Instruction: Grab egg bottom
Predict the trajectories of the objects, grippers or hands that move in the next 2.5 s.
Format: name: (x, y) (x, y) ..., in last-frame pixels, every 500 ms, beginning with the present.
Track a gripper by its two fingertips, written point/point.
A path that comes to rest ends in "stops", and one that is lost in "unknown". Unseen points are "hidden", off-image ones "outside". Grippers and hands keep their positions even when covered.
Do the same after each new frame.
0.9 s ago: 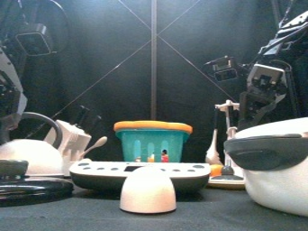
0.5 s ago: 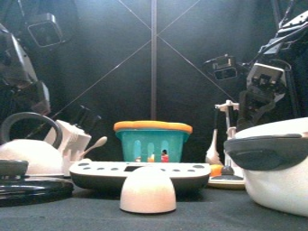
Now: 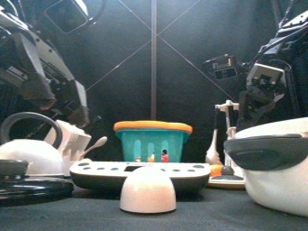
white egg bottom half: (148, 191) (148, 191) (148, 191) (146, 192) (141, 187) (139, 177)
left gripper: (47, 107)/(83, 126) (126, 119)/(154, 133) (137, 164)/(167, 164) (136, 197)/(164, 185) (129, 207)/(154, 187) (127, 196)/(152, 178)

